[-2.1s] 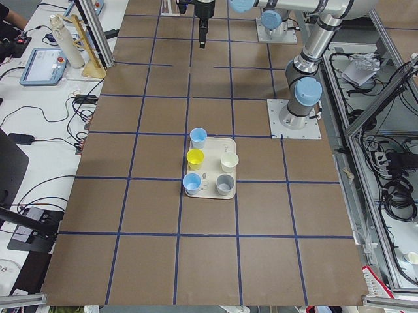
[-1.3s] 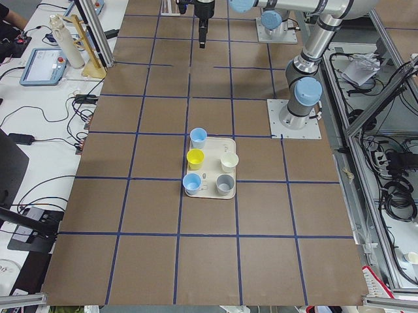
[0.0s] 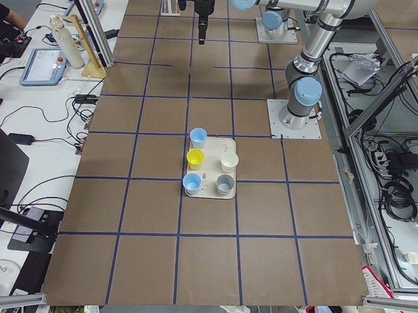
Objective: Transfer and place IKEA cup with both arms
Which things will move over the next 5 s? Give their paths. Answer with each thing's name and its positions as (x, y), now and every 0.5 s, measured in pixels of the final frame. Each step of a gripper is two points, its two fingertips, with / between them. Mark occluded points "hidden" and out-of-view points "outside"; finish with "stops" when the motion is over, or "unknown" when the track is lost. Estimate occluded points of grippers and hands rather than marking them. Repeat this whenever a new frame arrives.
robot's left gripper: (202, 44)/(203, 31) (205, 42)/(205, 25) (207, 38)/(205, 16) (209, 35)/(206, 14) (208, 29)/(205, 8) (204, 24)/(200, 4) (201, 24)/(197, 5) (205, 18)/outside (204, 16)/outside (202, 10)/(200, 0) (201, 7)/(200, 2)
robot's right gripper: outside outside outside (196, 5)/(198, 4) outside/(199, 1) outside/(200, 0) outside stops

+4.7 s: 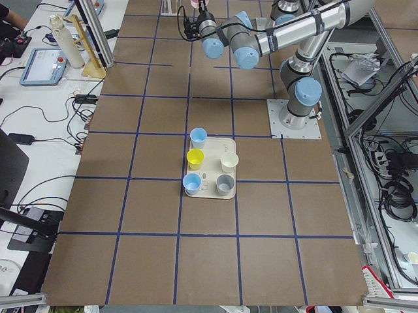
pink plastic cup: (199, 1) (199, 1) (202, 4) (205, 9) (207, 11) hidden (227, 104) (229, 116) (231, 131) (231, 136) (230, 138)
robot's left gripper: (202, 9)/(200, 0) (201, 5)/(201, 4) (202, 3)/(202, 2) (203, 6)/(203, 5) (212, 35)/(212, 35) (219, 70)/(219, 70) (225, 103)/(225, 103) (228, 128)/(228, 127) (229, 137)/(229, 136) (228, 143)/(228, 143) (228, 145)/(228, 145)
robot's right gripper: outside outside outside/(204, 0) outside outside outside outside outside outside outside outside

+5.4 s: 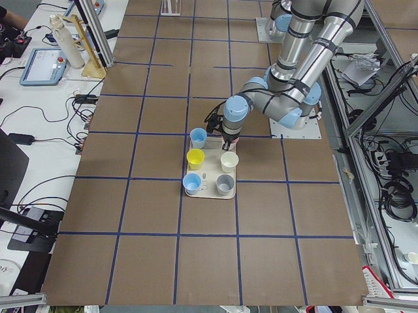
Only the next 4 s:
robot's left gripper: (227, 145)/(228, 145) (228, 146)/(228, 145) (228, 146)/(228, 145) (227, 148)/(229, 141) (224, 144)/(228, 135) (217, 118)/(220, 106) (207, 79)/(209, 64) (201, 55)/(202, 42) (201, 49)/(201, 36)

